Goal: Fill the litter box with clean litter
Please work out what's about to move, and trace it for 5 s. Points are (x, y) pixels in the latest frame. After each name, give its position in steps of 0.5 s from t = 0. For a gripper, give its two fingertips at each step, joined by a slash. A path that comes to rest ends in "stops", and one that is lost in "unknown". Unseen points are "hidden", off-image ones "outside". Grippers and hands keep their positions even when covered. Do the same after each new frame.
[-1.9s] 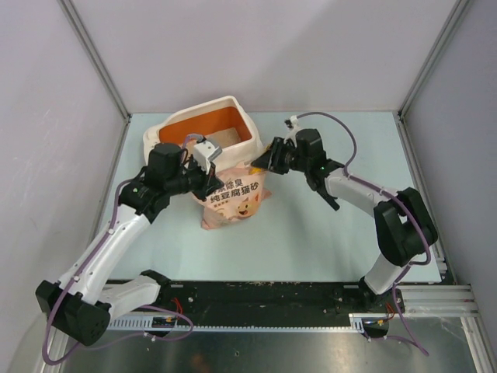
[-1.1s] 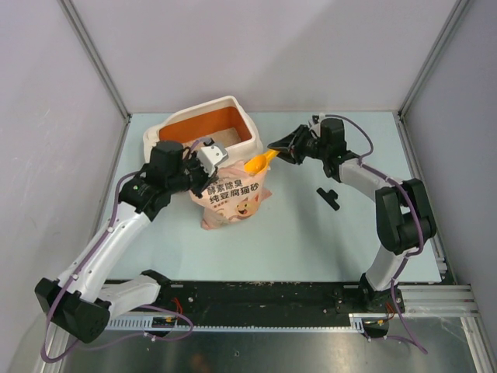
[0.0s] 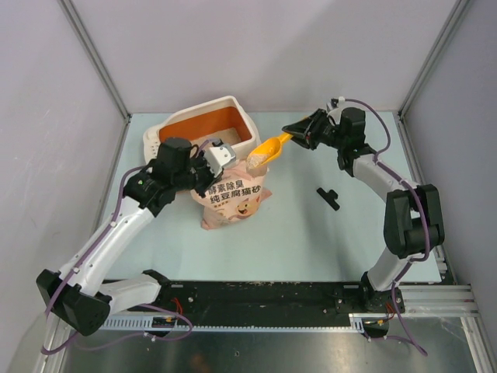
yellow scoop: (271, 147) (270, 143) (247, 123) (224, 108) (232, 96) (252, 117) (260, 148) (254, 160) (253, 172) (253, 169) (257, 165)
robot's right gripper: (284, 129)/(285, 133) (284, 125)/(285, 129) (255, 103)/(256, 107) (227, 94)/(231, 94) (224, 90)/(229, 86) (283, 74)/(287, 70) (263, 128)/(265, 126) (248, 167)/(252, 164) (247, 170)/(252, 168) (244, 170)/(248, 169) (258, 154)/(260, 157)

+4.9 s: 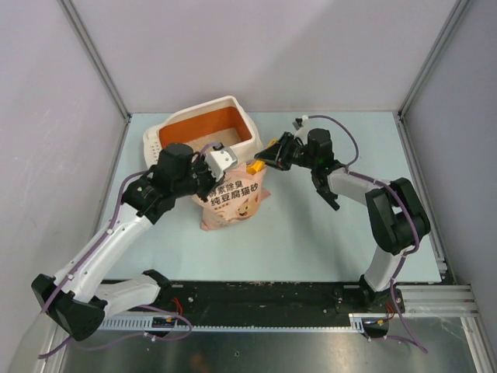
yellow scoop: (256, 166) (263, 160) (268, 155) (271, 151) (271, 144) (252, 119) (227, 109) (233, 104) (213, 105) (282, 79) (308, 146)
robot's right gripper: (256, 156)/(258, 158) (270, 146)/(271, 150) (279, 137)/(280, 141) (283, 135)/(284, 140) (287, 129)/(287, 133) (263, 100)/(264, 104) (234, 92)/(238, 94) (240, 88)/(244, 89) (206, 98)/(210, 95) (280, 61)/(285, 59) (306, 138)/(309, 137)

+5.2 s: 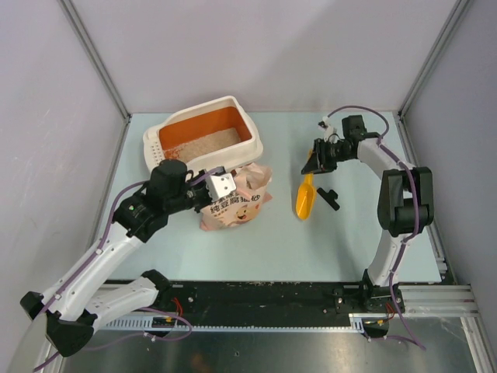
pink cat litter bag: (235, 198) (235, 198) (235, 198) (235, 198) (242, 199) (253, 201) (254, 201) (253, 201) (253, 201) stops
robot's left gripper: (221, 188)/(221, 188) (222, 188)/(222, 188) (223, 189)/(223, 189) (221, 188)/(221, 188) (224, 189)/(224, 189) (235, 185)/(235, 185) (236, 184)/(236, 184) (236, 185)/(236, 185) (236, 185)/(236, 185) (236, 180)/(237, 185) (233, 123)/(236, 127)
robot's right gripper: (302, 173)/(306, 173) (291, 179)/(300, 179) (294, 154)/(305, 150) (260, 173)/(269, 163) (269, 175)/(269, 175) (287, 172)/(295, 167) (292, 197)/(295, 184) (276, 197)/(280, 184) (272, 195)/(276, 184) (272, 191)/(272, 189) (271, 188)/(271, 188)

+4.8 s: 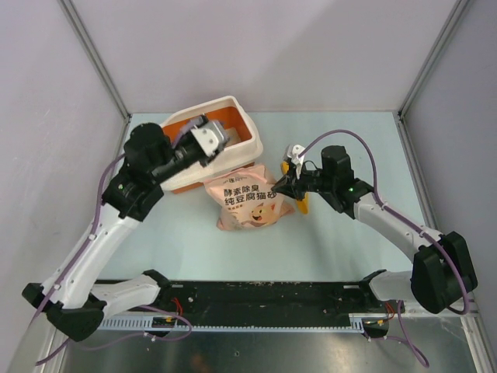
robot's left gripper: (228, 126)/(235, 136) (246, 150)/(246, 150) (265, 167)/(265, 167) (271, 174)/(271, 174) (273, 171)/(273, 171) (272, 170)/(272, 170) (271, 170)/(271, 170) (272, 170)/(272, 170) (250, 150)/(254, 156) (199, 165)/(210, 175) (206, 181)/(215, 193)
robot's right gripper: (271, 189)/(271, 188) (271, 188)/(271, 187) (271, 187)/(271, 187) (274, 185)/(276, 177) (274, 184)/(278, 174) (275, 183)/(281, 167) (269, 189)/(273, 174) (264, 184)/(267, 172) (262, 183)/(263, 174) (260, 182)/(261, 177) (261, 181)/(261, 180)

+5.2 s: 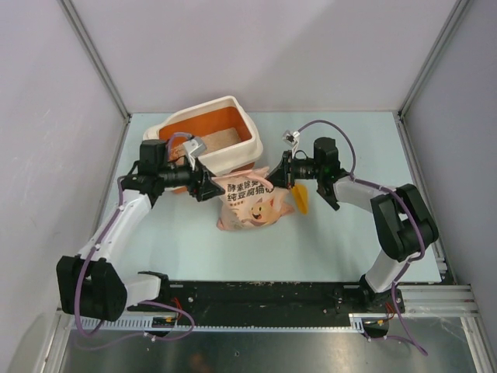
robot's left gripper: (217, 178)/(225, 191) (231, 187)/(237, 195) (235, 184)/(238, 186) (228, 191)/(228, 191) (228, 195)/(228, 195) (226, 190)/(227, 189) (229, 187)/(230, 186) (228, 188)/(228, 188) (227, 192)/(227, 190) (201, 150)/(210, 156) (248, 174)/(251, 195)

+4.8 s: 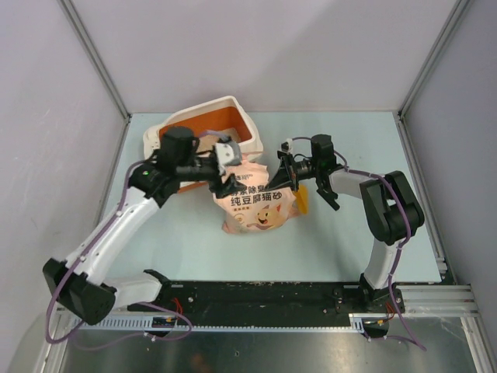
pink cat litter bag: (254, 196) (255, 199) (256, 203) (258, 205) stops
robot's left gripper: (242, 165)/(247, 186) (256, 183)/(255, 203) (254, 191)/(253, 200) (252, 197)/(252, 198) (249, 199)/(249, 199) (250, 199)/(250, 199) (251, 200)/(251, 200) (243, 194)/(245, 200) (234, 199)/(234, 199) (242, 186)/(244, 197) (258, 195)/(258, 196)
robot's right gripper: (265, 189)/(265, 189) (265, 190)/(265, 190) (266, 190)/(266, 190) (267, 191)/(267, 191) (303, 148)/(305, 150) (283, 190)/(283, 173) (274, 204)/(271, 187) (270, 196)/(270, 195) (273, 193)/(273, 193) stops

